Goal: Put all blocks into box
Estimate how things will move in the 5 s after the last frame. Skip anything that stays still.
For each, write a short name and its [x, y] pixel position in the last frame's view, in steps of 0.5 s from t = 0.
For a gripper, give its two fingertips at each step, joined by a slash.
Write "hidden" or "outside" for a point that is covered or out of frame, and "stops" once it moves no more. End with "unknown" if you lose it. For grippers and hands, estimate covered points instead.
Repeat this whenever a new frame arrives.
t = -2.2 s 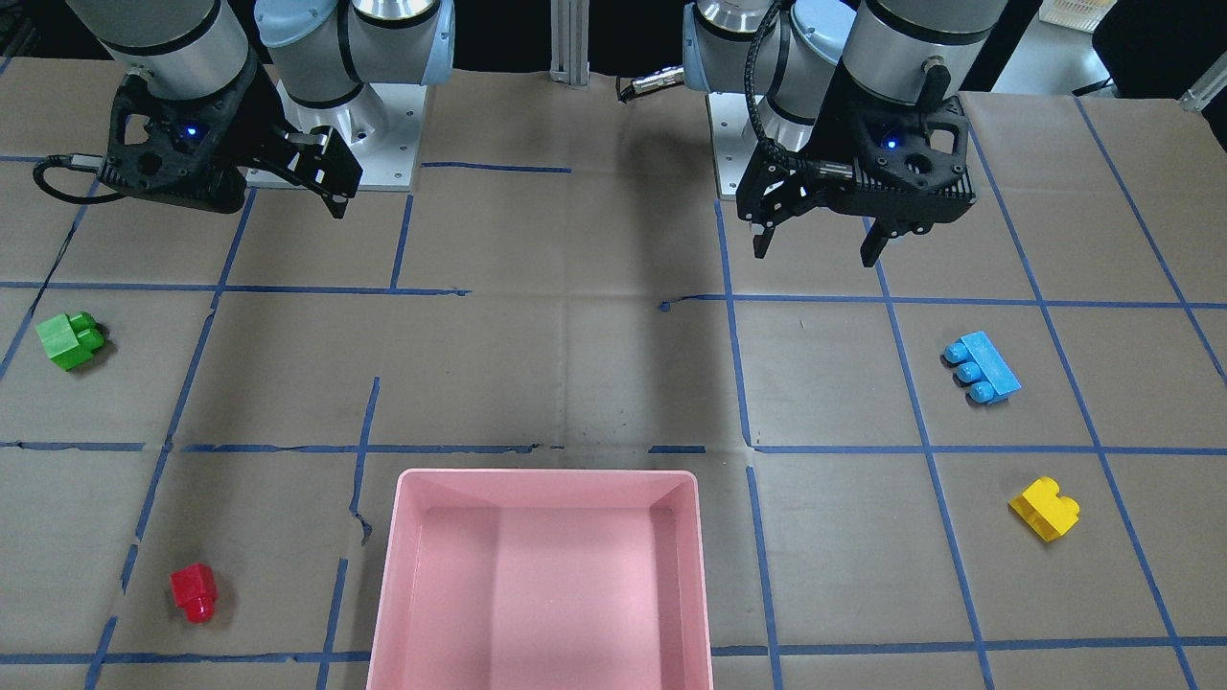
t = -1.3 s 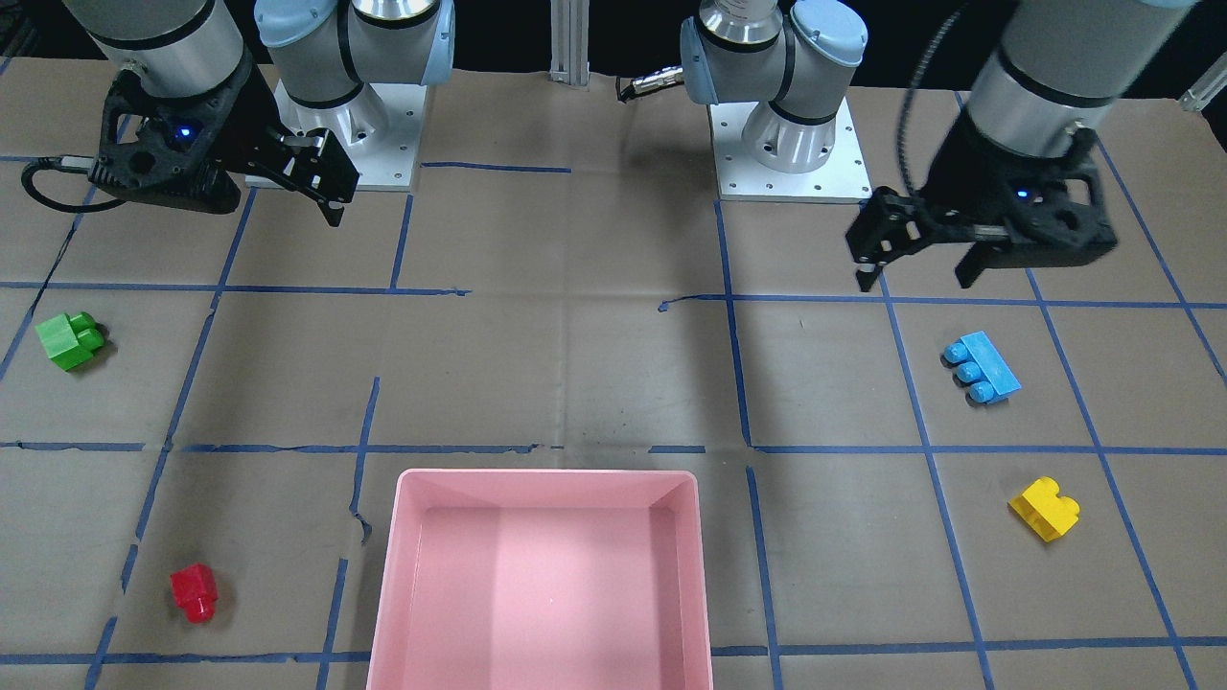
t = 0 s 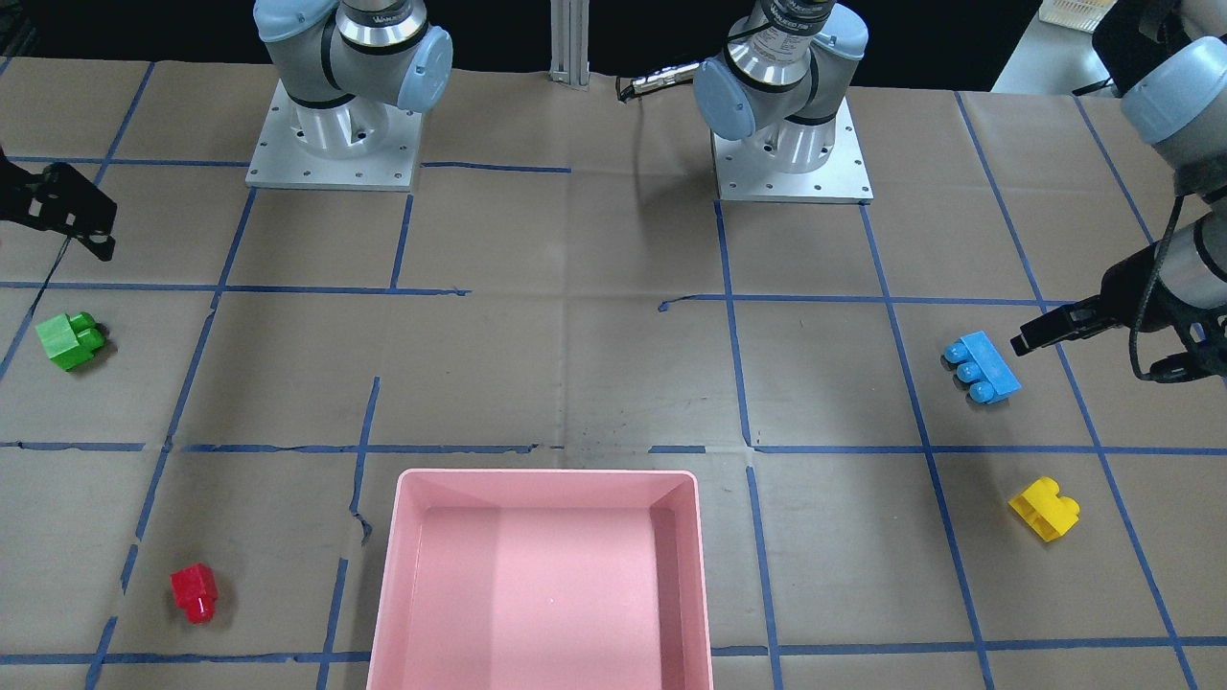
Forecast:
blue block: [980, 366] [980, 366] [980, 366] [980, 366] [985, 375] [993, 387] [870, 449] [746, 511] [623, 573] [605, 572] [587, 571]
robot's left gripper: [1059, 342]/[1002, 358] [1017, 351]/[965, 372] [1002, 357]/[951, 379] [1000, 355]/[953, 374] [998, 359]/[961, 374] [998, 381]/[958, 393] [931, 450]/[878, 448] [782, 554]/[721, 543] [655, 580]/[598, 570] [660, 574]/[582, 561] [795, 552]/[705, 550]
robot's right gripper: [79, 252]/outside outside outside [7, 272]/outside [50, 315]/outside [90, 319]/[23, 355] [99, 325]/[35, 361] [101, 330]/[38, 367] [117, 322]/[58, 361] [114, 321]/[58, 358] [105, 326]/[61, 355]

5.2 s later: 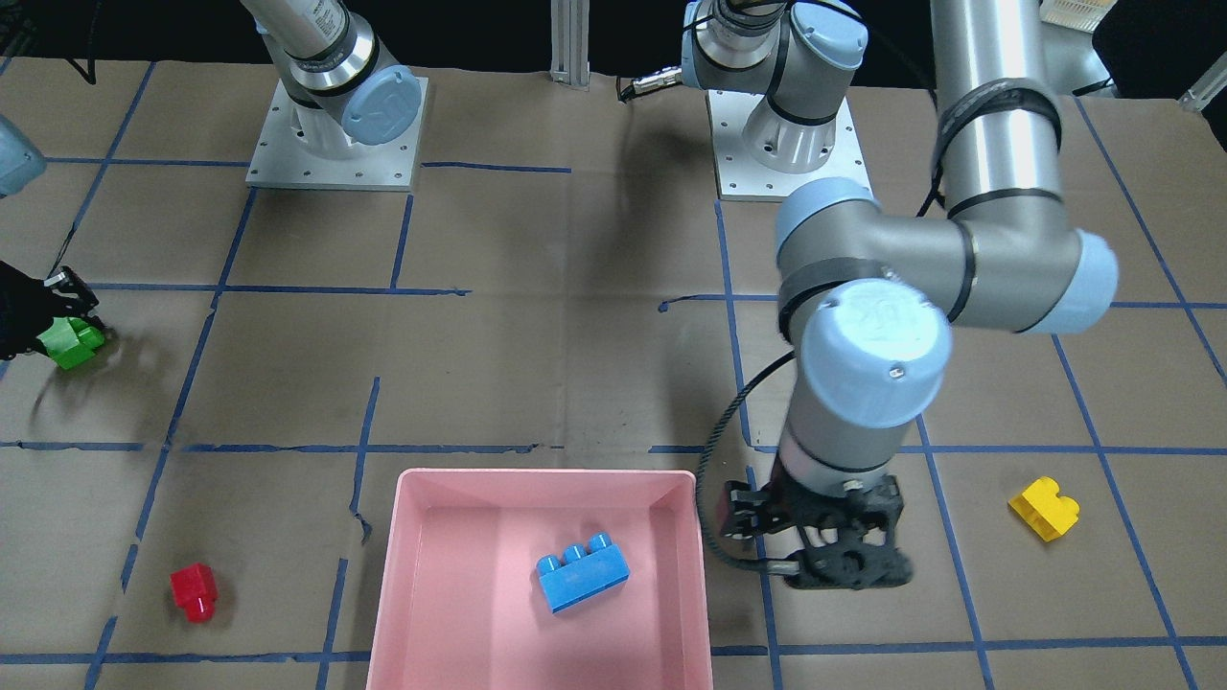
green block: [71, 339] [33, 348] [59, 380] [215, 455] [370, 531] [433, 587] [453, 606] stops
yellow block: [1045, 508] [1045, 508] [1045, 508] [1045, 508] [1045, 508] [1045, 508] [993, 516] [838, 541] [683, 567] [638, 627] [642, 654]
robot's left gripper: [864, 526]/[775, 532] [1039, 467]/[966, 493] [1092, 487]/[1033, 520] [1082, 497]/[1032, 529] [1068, 502]/[1030, 527] [1072, 503]/[1037, 525] [1001, 533]/[953, 547] [812, 576]/[753, 574] [666, 586]/[609, 576] [672, 567]/[592, 552] [719, 479]/[630, 465]
robot's right gripper: [100, 327]/[60, 353] [63, 328]/[18, 353] [46, 359]/outside [163, 425]/[94, 451] [391, 511]/[324, 533] [486, 578]/[429, 593] [498, 584]/[424, 596] [460, 574]/[367, 587] [305, 591]/[207, 606] [213, 592]/[119, 621] [215, 587]/[130, 625]

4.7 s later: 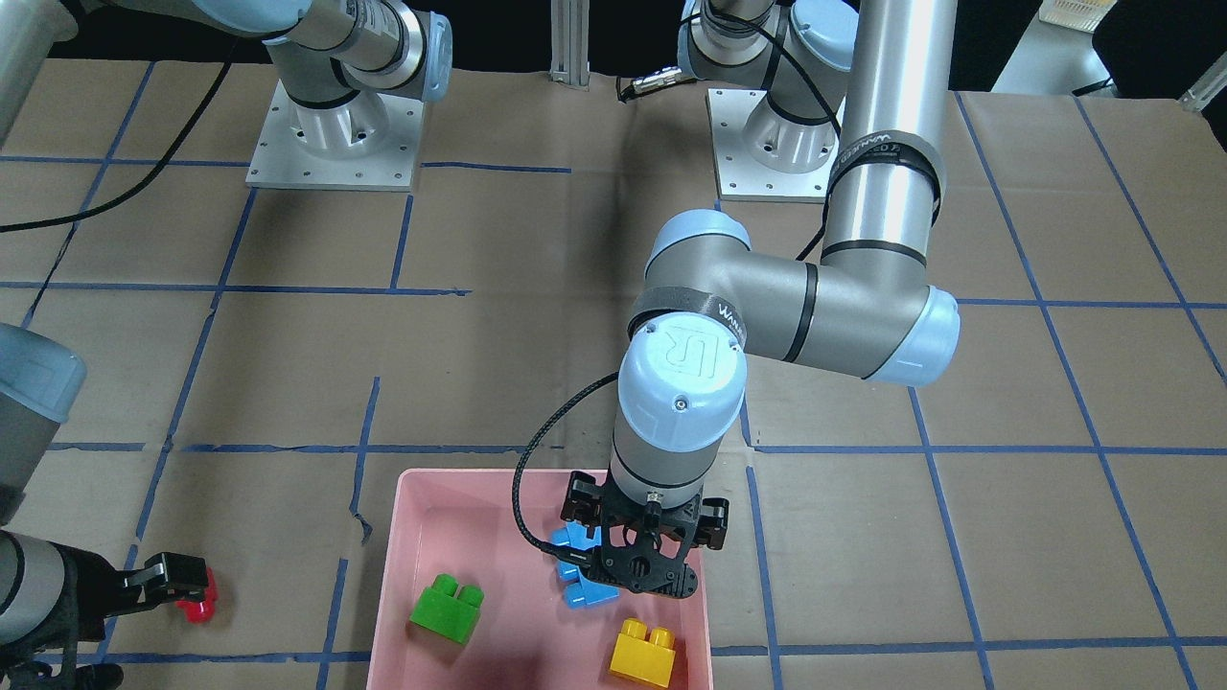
red block: [194, 590] [194, 594] [194, 597] [172, 604] [150, 609] hidden hidden hidden hidden [531, 588] [531, 588]
robot's left gripper: [682, 544]/[598, 528] [738, 442]/[646, 428] [773, 330]/[674, 318] [823, 275]/[726, 267] [856, 266]/[760, 263] stops
robot's right gripper: [204, 592]/[112, 627] [226, 582]/[144, 619] [224, 579]/[174, 605] [192, 589]/[160, 604] [184, 587]/[146, 599] [365, 581]/[328, 587] [508, 577]/[475, 579] [541, 571]/[464, 577] [482, 549]/[390, 551] [367, 448]/[268, 450] [324, 287]/[225, 284]

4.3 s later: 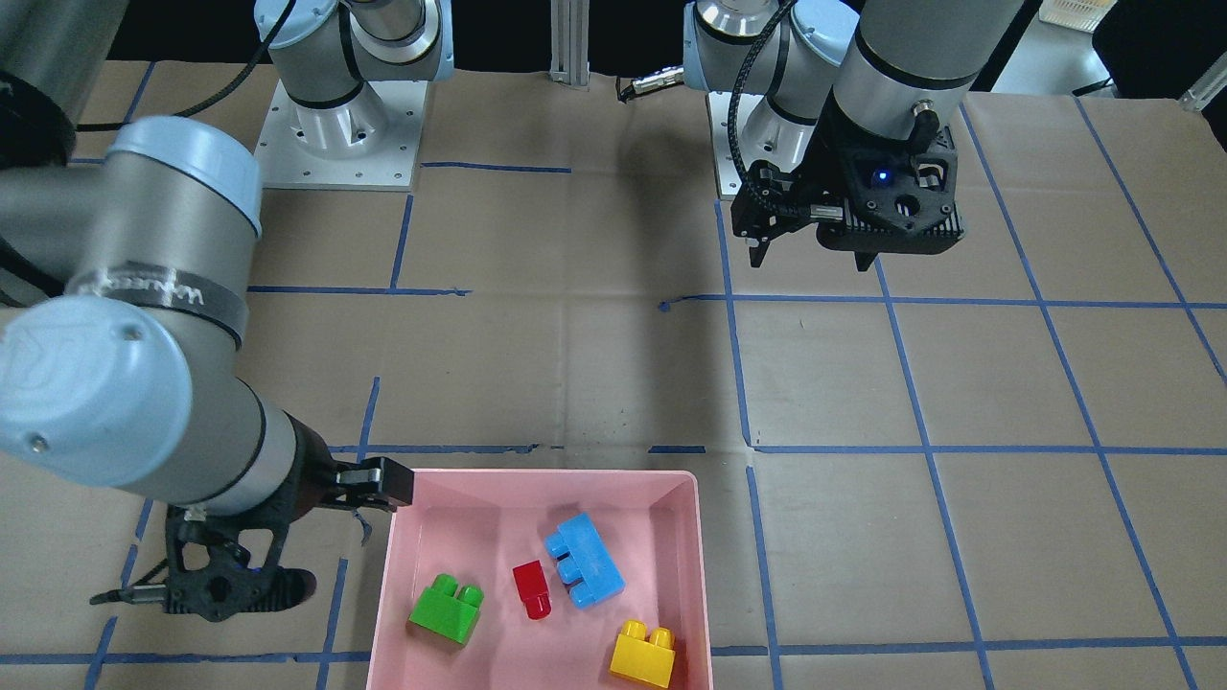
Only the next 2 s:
robot's right gripper: [397, 497]/[299, 500] [340, 321]/[241, 321] [304, 264]/[204, 259] [308, 247]/[206, 242] [319, 244]/[217, 241]

